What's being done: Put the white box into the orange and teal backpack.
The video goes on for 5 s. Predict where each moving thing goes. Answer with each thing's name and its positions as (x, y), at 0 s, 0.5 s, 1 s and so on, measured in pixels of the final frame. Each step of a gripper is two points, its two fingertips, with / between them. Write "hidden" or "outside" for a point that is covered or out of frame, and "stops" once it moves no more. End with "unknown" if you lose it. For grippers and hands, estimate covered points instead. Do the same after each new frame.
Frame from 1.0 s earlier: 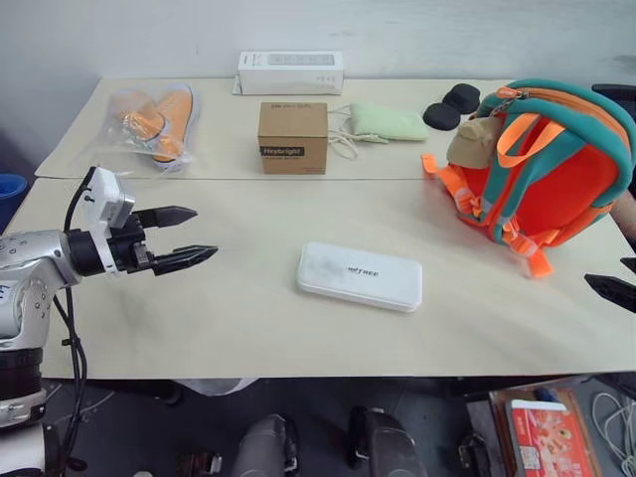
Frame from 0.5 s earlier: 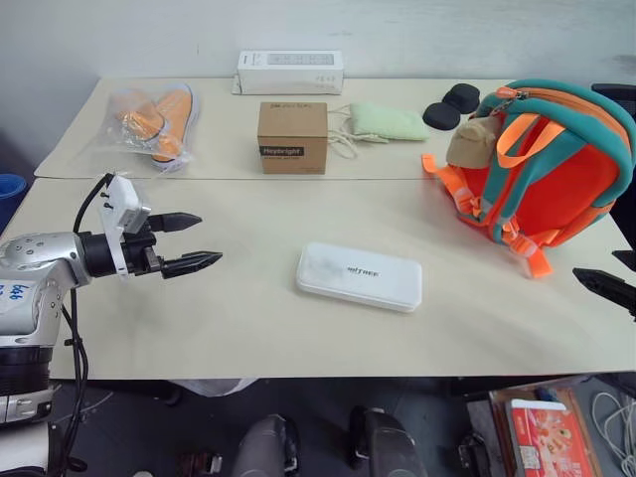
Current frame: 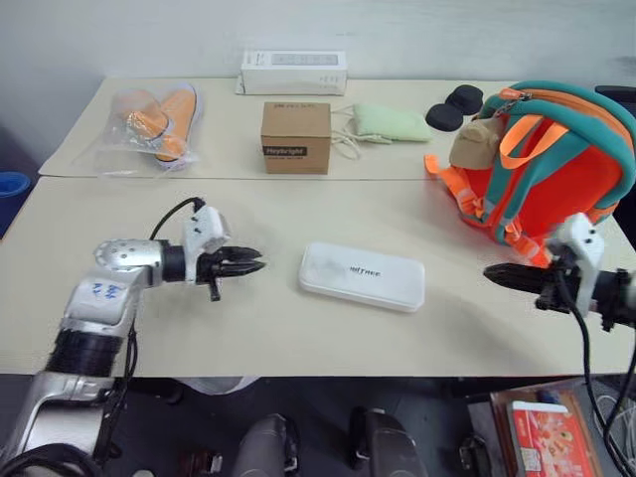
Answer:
flat white Unitree box: (360, 276) (360, 276) (366, 273) (371, 272) (365, 271) (363, 263) (347, 248) (305, 217) (272, 184) (238, 136) (324, 143)
orange and teal backpack: (543, 165) (543, 165) (543, 165) (543, 165) (543, 165) (543, 165) (543, 165) (543, 165) (533, 164) (507, 177) (490, 207)
tan plush zipper keychain: (474, 142) (474, 142) (474, 142) (474, 142) (474, 142) (474, 142) (474, 142) (474, 142) (460, 144) (412, 169) (425, 210)
left gripper: (266, 264)/(262, 254) (296, 272)/(295, 269) (302, 286)/(301, 281) (293, 283)/(288, 285) (330, 265)/(316, 275) (347, 262)/(340, 270) (330, 248)/(324, 255) (291, 218)/(287, 226) (261, 187)/(257, 195) (229, 146)/(224, 154) (297, 161)/(291, 158)
right gripper: (483, 273)/(486, 268) (436, 274)/(438, 271) (428, 271)/(430, 267) (430, 277)/(432, 273) (424, 277)/(426, 273) (427, 280)/(429, 276) (443, 273)/(447, 270) (458, 214)/(466, 211) (449, 182)/(464, 178) (422, 221)/(447, 206) (449, 258)/(465, 238)

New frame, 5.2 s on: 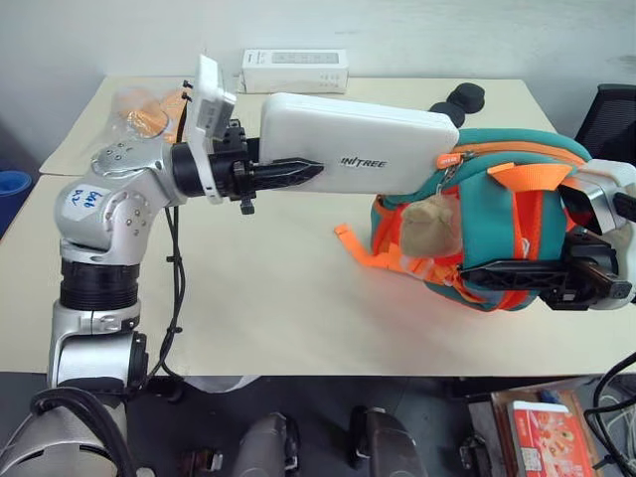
flat white Unitree box: (358, 145) (353, 134) (360, 164) (384, 192) hidden hidden hidden hidden hidden hidden hidden
orange and teal backpack: (483, 219) (490, 226) (490, 224) (486, 225) (481, 229) (476, 234) (474, 236) (473, 234) (465, 232) (458, 231) (455, 229)
tan plush zipper keychain: (430, 227) (430, 227) (437, 231) (431, 233) (422, 233) (412, 233) (408, 229) (406, 222) (368, 202) (328, 217) (322, 247)
left gripper: (324, 167)/(318, 159) (318, 155)/(312, 148) (327, 182)/(322, 171) (360, 209)/(356, 193) (378, 233)/(372, 201) (397, 258)/(388, 210) (415, 266)/(403, 210) (414, 247)/(403, 207) (360, 215)/(356, 195) (319, 226)/(317, 213) (303, 256)/(300, 238)
right gripper: (459, 273)/(472, 251) (479, 281)/(489, 258) (477, 275)/(487, 253) (460, 278)/(473, 256) (448, 285)/(462, 262) (436, 292)/(451, 268) (426, 295)/(443, 271) (423, 292)/(440, 270) (422, 289)/(439, 267) (422, 286)/(439, 264) (442, 289)/(457, 265)

